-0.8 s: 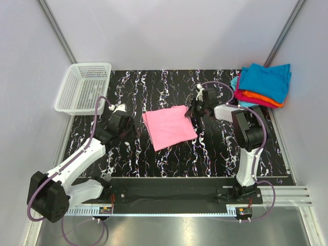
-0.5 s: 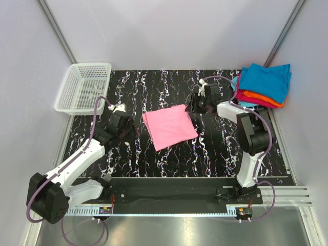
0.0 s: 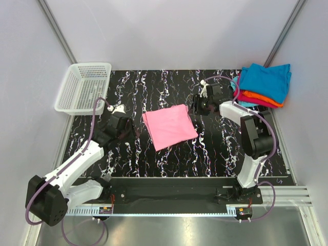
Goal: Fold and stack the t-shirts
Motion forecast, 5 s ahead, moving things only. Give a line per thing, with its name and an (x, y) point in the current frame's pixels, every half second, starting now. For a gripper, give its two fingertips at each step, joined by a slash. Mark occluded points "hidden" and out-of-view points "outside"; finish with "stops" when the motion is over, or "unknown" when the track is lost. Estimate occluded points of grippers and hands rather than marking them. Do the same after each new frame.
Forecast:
folded pink t-shirt: (170, 127) (170, 127) (170, 127) (169, 127) (170, 128) (188, 124) (213, 104) (236, 84) (252, 77) (261, 76) (257, 85)
robot's left gripper: (132, 136)/(138, 134) (132, 136)/(138, 134) (132, 136)/(138, 134) (131, 136)/(138, 134) (130, 136)/(137, 134) (130, 136)/(137, 134) (130, 135)/(137, 134) (131, 138)/(138, 136) (135, 139)/(142, 137) stops
robot's right gripper: (189, 113)/(194, 113) (188, 117)/(197, 119) (185, 118)/(191, 120) (184, 120)/(188, 121) (186, 125)/(186, 125) (205, 118)/(205, 118) (227, 98)/(227, 98) (246, 72)/(246, 72) (271, 70)/(271, 70) (284, 69)/(284, 69) (280, 67)/(297, 75)

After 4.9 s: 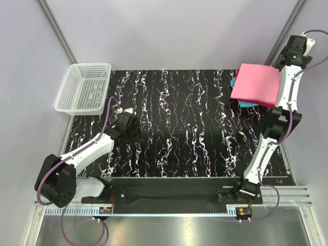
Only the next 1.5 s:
robot's left gripper: (136, 140)/(143, 138) (137, 140)/(144, 138) (128, 132)/(144, 130) (123, 122)/(140, 120)
robot's right gripper: (281, 68)/(295, 74) (273, 69)/(289, 77) (213, 85)/(229, 88) (190, 114)/(206, 115)

